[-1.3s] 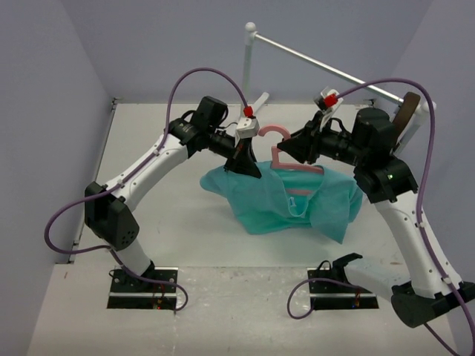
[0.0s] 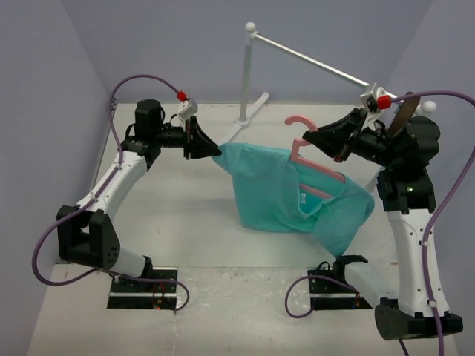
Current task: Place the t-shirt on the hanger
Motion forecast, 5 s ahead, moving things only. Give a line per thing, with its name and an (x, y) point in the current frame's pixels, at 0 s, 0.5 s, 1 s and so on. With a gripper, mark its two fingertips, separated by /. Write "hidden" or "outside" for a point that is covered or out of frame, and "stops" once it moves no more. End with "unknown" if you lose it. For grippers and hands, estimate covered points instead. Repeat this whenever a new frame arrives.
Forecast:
teal t-shirt: (293, 191) (288, 184) (286, 179) (290, 167) (286, 179) (290, 186) (292, 182) (293, 174) (294, 158) (298, 138) (299, 139)
pink hanger: (295, 166) (294, 162) (291, 154) (296, 128) (306, 120) (319, 119) (323, 114) (320, 109) (316, 104) stops
robot's left gripper: (220, 149)/(221, 152) (204, 135)/(204, 135) (184, 116)/(191, 119) (142, 102)/(170, 113) (149, 142)/(174, 147) (165, 170)/(186, 173) (168, 172)/(189, 177) (173, 174)/(192, 180) (175, 175)/(194, 182) (175, 175)/(194, 182) (154, 172)/(178, 172)
robot's right gripper: (305, 134)/(306, 133) (307, 131)/(308, 130) (307, 129)/(307, 128) (336, 81)/(337, 80) (318, 90)/(319, 90) (339, 79)/(340, 79) (342, 75)/(343, 75) (332, 81)/(333, 81) (326, 76)/(327, 76) (309, 99)/(324, 102) (308, 100)/(340, 107)

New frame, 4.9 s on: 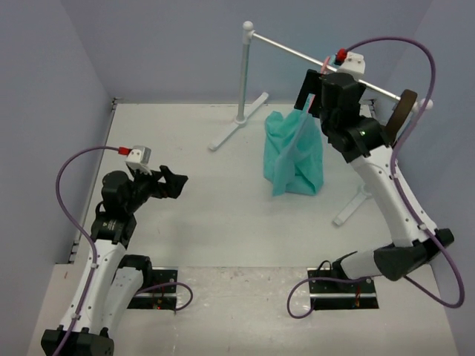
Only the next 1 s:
robot's left gripper: (163, 172)/(186, 176) (116, 165)/(145, 157) (112, 179)/(141, 170)
robot's right gripper: (305, 94)/(337, 102) (346, 158)/(379, 161) (346, 192)/(377, 194)

